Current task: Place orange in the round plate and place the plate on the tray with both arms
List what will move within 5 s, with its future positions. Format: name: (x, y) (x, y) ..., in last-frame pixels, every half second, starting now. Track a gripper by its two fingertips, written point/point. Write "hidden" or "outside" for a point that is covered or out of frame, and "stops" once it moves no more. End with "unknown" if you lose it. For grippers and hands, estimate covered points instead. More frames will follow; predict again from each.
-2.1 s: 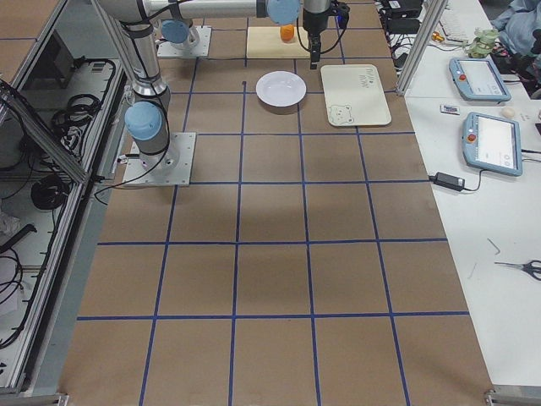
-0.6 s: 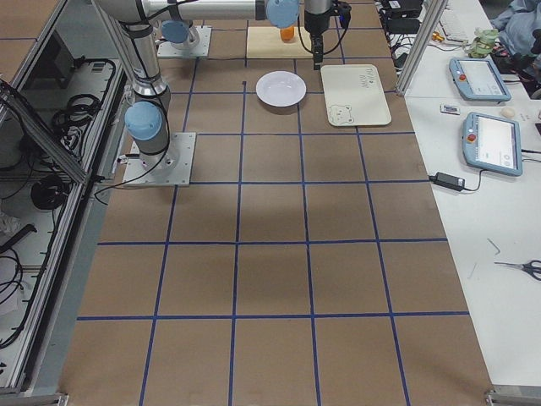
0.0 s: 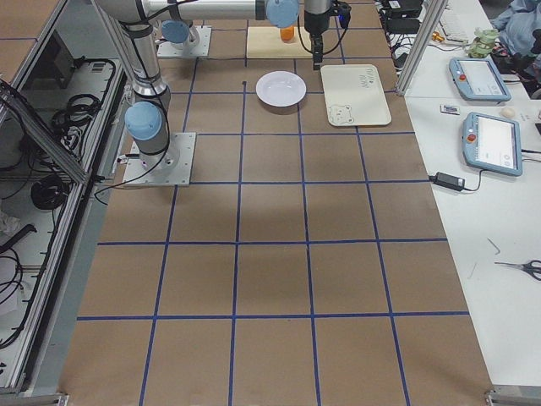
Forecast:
orange: (287, 33) (287, 33) (287, 33) (287, 33) (287, 33) (287, 33) (287, 34) (286, 40) (286, 53) (285, 66) (286, 75)
robot's left gripper: outside outside outside outside/(291, 2) (289, 10)/(293, 19) (288, 22)/(292, 31) (288, 28)/(291, 35) (294, 24)/(297, 31) (302, 37)/(309, 42) (290, 61)/(297, 67) (282, 70)/(288, 75)

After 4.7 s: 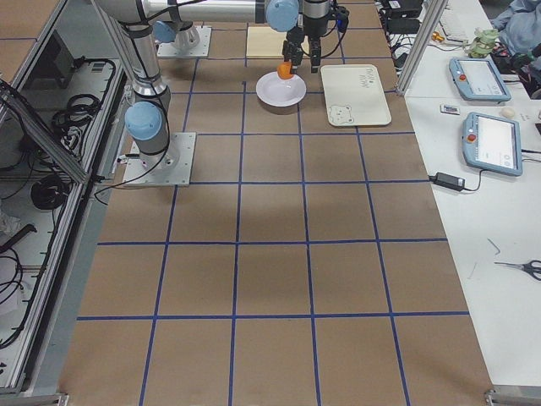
orange: (285, 70) (287, 78) (289, 85) hidden hidden hidden hidden hidden hidden hidden hidden
robot's left gripper: (286, 66)/(292, 72) (284, 68)/(291, 74) (296, 53)/(303, 59) (303, 16)/(310, 24) outside outside outside outside outside outside outside
robot's right gripper: (312, 56)/(314, 72) (312, 56)/(314, 72) (312, 55)/(314, 72) (305, 68)/(305, 87) (291, 86)/(290, 105) (286, 95)/(283, 113) (283, 92)/(278, 110) (280, 92)/(275, 109) (276, 98)/(273, 108) (279, 99)/(278, 103) (287, 94)/(287, 96)

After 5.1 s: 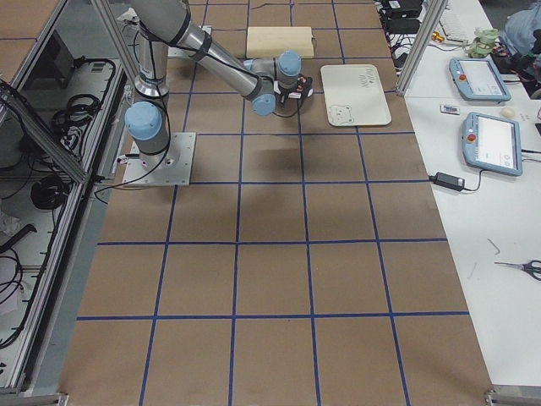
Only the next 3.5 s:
orange: hidden (346, 63) hidden hidden hidden hidden hidden (358, 87)
white round plate: (287, 82) (323, 71) (341, 72) (347, 80) (353, 88) stops
robot's right gripper: (290, 93)/(289, 94) (316, 82)/(315, 83) (349, 86)/(348, 87) (351, 94)/(350, 96) (354, 94)/(352, 102) (361, 81)/(359, 100) (333, 51)/(331, 69) (312, 45)/(314, 63)

